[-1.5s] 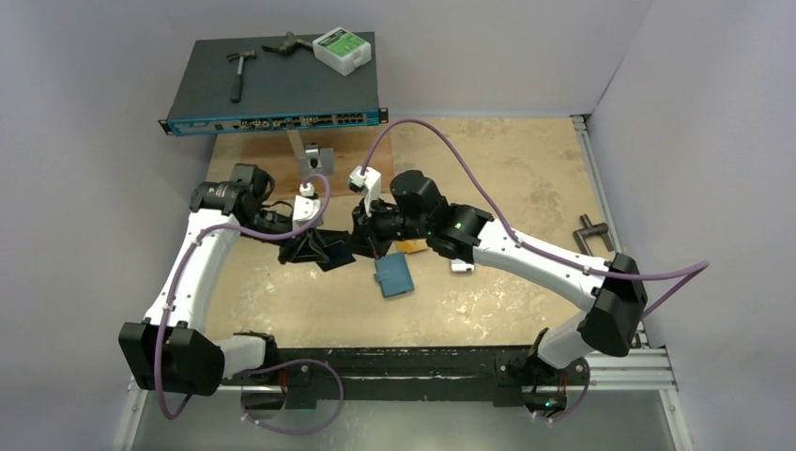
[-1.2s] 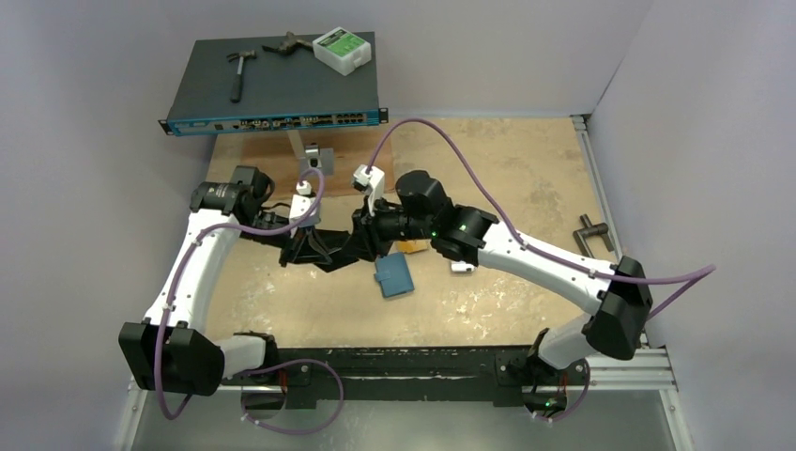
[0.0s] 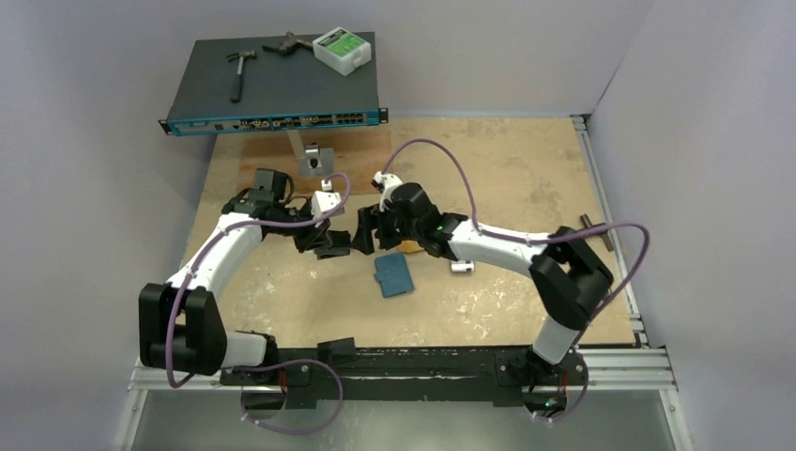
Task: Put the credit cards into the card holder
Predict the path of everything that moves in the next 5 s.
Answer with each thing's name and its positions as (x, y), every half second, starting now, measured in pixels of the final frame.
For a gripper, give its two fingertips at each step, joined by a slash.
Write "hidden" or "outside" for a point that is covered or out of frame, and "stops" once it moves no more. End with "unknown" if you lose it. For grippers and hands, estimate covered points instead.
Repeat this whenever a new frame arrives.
robot's left gripper: (332, 240)/(333, 243) (324, 220)/(325, 223) (320, 224)/(320, 227) (321, 228)/(322, 231) (325, 235)/(325, 239) (322, 237)/(321, 240) (321, 235)/(319, 238) (322, 235)/(320, 238) (325, 240)/(324, 244) (325, 242)/(324, 245) (324, 228)/(322, 238)
robot's right gripper: (353, 244)/(375, 235) (343, 241)/(366, 234) (335, 241)/(357, 235) (339, 242)/(350, 240) (349, 246)/(358, 245) (341, 246)/(356, 246) (338, 246)/(354, 246) (339, 245)/(354, 248) (339, 247)/(349, 250) (344, 250)/(346, 251) (352, 257)/(353, 257)

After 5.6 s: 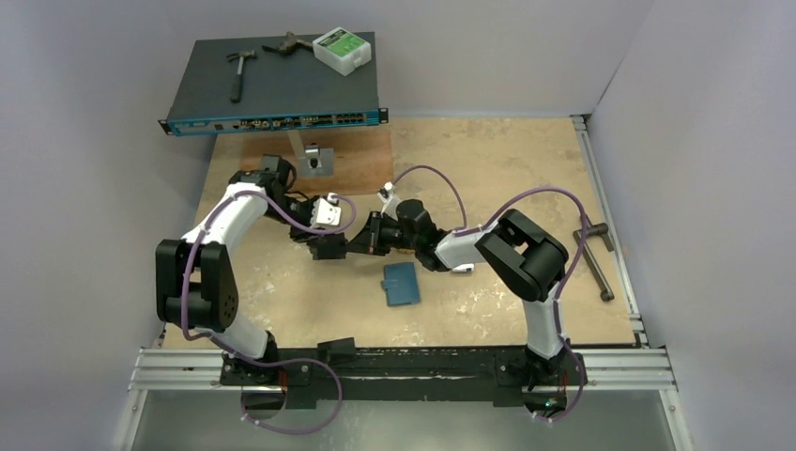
black credit card: (328, 244) (327, 240) (330, 239) (330, 244) (333, 246) (336, 244) (341, 239) (347, 235) (366, 234) (397, 252) (414, 265)
robot's left gripper: (330, 227)/(328, 241) (326, 223)/(324, 237) (329, 227)/(326, 241) (328, 236)/(326, 244) (333, 238)/(331, 244) (338, 241)/(338, 242) (342, 233)/(341, 233) (348, 231)/(348, 232) (355, 223)/(351, 240) (376, 216)/(365, 239) (356, 219)/(370, 243)
robot's right gripper: (346, 247)/(347, 247) (345, 241)/(346, 241) (348, 240)/(349, 239) (349, 241)/(350, 240) (344, 237)/(345, 236) (340, 237)/(346, 231) (360, 240)/(371, 222) (353, 243)/(360, 229) (364, 239)/(365, 238) (407, 274)/(409, 273) (413, 268)/(414, 268)

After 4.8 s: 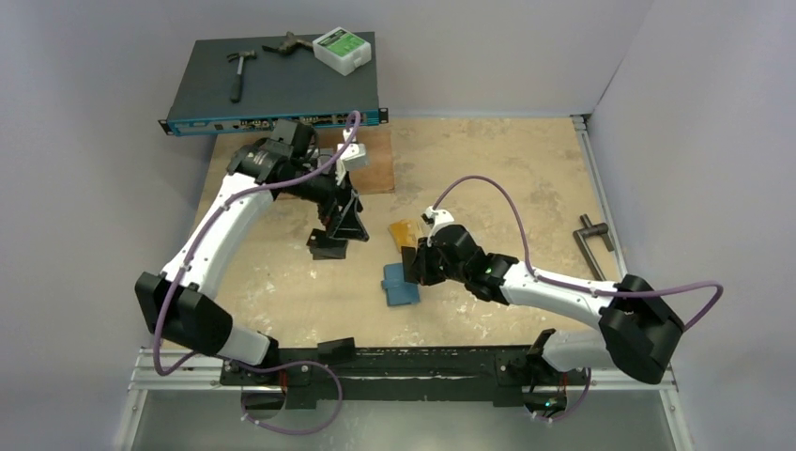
black credit card: (413, 264) (417, 266) (420, 267) (423, 268) (425, 267) (434, 273) (437, 278) (438, 279) (439, 281) (441, 282) (433, 282)
robot's left gripper: (363, 209)/(369, 236) (361, 259)/(378, 282) (378, 267)/(391, 278) (384, 279)/(394, 284) (393, 273)/(400, 276) (404, 270)/(409, 272) (399, 259)/(408, 265) (384, 269)/(391, 288) (388, 274)/(390, 294) (391, 281)/(391, 289) (399, 274)/(400, 280)
robot's right gripper: (409, 270)/(411, 270) (417, 268)/(419, 268) (417, 273)/(418, 273) (419, 273)/(420, 273) (420, 272)/(422, 272) (430, 277)/(432, 277) (432, 283)/(434, 283) (434, 285)/(435, 285) (433, 285)/(435, 285) (435, 283)/(437, 283) (421, 282)/(423, 282)

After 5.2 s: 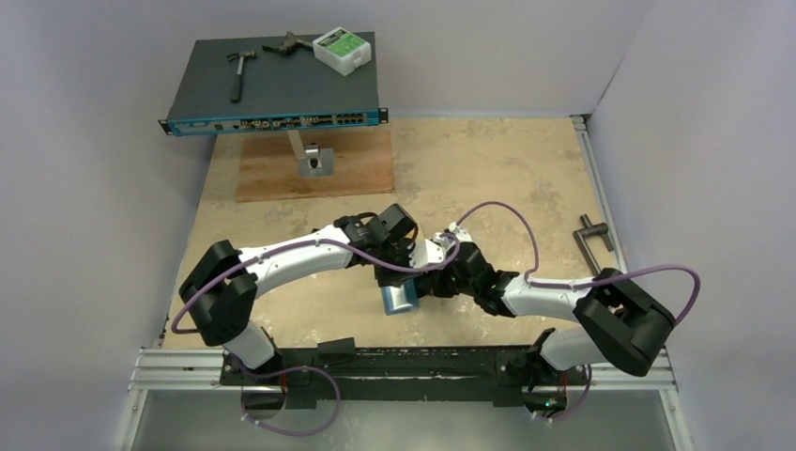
blue card holder: (399, 292) (403, 291) (406, 291) (409, 290) (425, 298) (427, 286) (422, 280) (421, 283) (419, 283) (416, 283) (424, 284)
black credit card: (429, 283) (434, 285) (441, 288) (448, 291) (472, 294) (473, 278) (460, 272) (451, 275) (446, 278) (441, 280) (446, 286)
robot's left gripper: (400, 279)/(401, 285) (397, 284)/(398, 290) (405, 275)/(412, 288) (423, 274)/(429, 289) (439, 285)/(441, 301) (409, 276)/(415, 291) (399, 275)/(408, 286) (398, 273)/(408, 278) (398, 281)/(407, 282) (398, 283)/(408, 284) (404, 283)/(415, 283)
robot's right gripper: (418, 285)/(419, 285) (412, 286)/(413, 286) (406, 287)/(407, 288) (424, 290)/(425, 290) (453, 288)/(454, 288) (463, 270)/(465, 271) (453, 280)/(454, 280) (446, 274)/(448, 274) (439, 285)/(440, 286) stops

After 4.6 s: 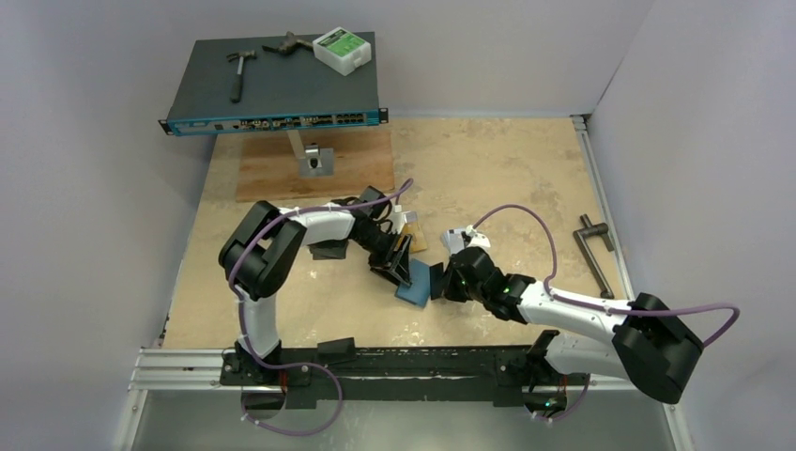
blue card holder: (415, 283) (426, 284) (435, 285) (430, 283) (425, 281) (423, 278) (421, 280) (420, 281) (421, 281) (430, 281) (432, 280)
black credit card: (440, 280) (447, 287) (453, 293) (457, 295) (449, 299) (444, 301) (456, 293) (463, 286) (455, 285) stops
robot's left gripper: (401, 283)/(411, 284) (408, 281)/(418, 281) (441, 284)/(448, 288) (434, 287)/(443, 292) (446, 287)/(454, 295) (442, 288)/(451, 297) (438, 292)/(449, 303) (430, 295)/(441, 305) (431, 290)/(442, 299) (412, 260)/(423, 268) (404, 270)/(421, 280)
robot's right gripper: (435, 286)/(437, 287) (435, 287)/(436, 287) (439, 296)/(441, 297) (450, 301)/(452, 301) (443, 303)/(445, 303) (435, 304)/(436, 304) (460, 302)/(461, 303) (456, 290)/(458, 291) (444, 284)/(446, 285) (444, 292)/(445, 292) (441, 290)/(443, 290)

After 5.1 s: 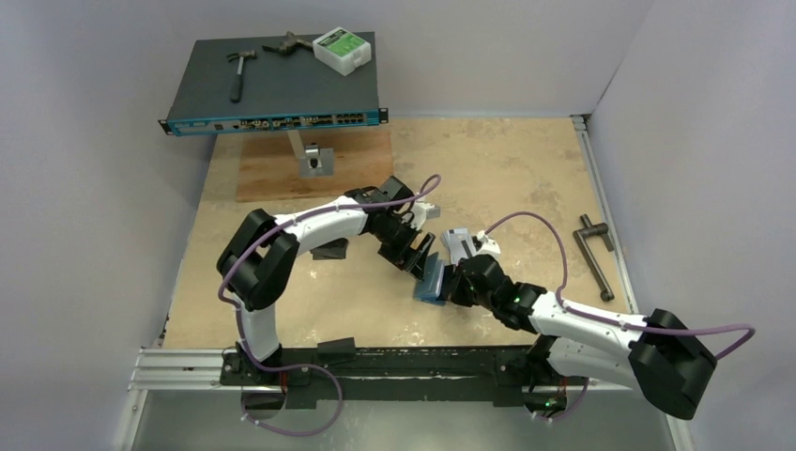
blue card holder: (432, 280) (428, 278) (420, 278) (411, 278) (405, 277) (400, 276) (403, 275) (407, 275) (412, 274) (408, 270) (405, 272)
black credit card: (450, 284) (439, 277) (428, 277) (418, 277) (413, 277) (412, 278) (416, 283) (421, 288) (428, 290) (437, 279) (437, 273)
robot's left gripper: (405, 269)/(423, 280) (406, 255)/(425, 265) (390, 227)/(404, 247) (374, 264)/(396, 275) (384, 265)/(402, 273) (384, 269)/(392, 274) (385, 270)/(391, 273) (391, 269)/(392, 270) (402, 267)/(403, 268) (393, 259)/(394, 259) (395, 261)/(395, 262)
robot's right gripper: (440, 288)/(442, 288) (430, 283)/(432, 283) (414, 281)/(415, 281) (407, 283)/(409, 282) (403, 284)/(405, 284) (404, 284)/(405, 283) (411, 290)/(413, 290) (413, 294)/(414, 294) (415, 297)/(417, 297) (431, 285)/(432, 285) (429, 278)/(431, 279)

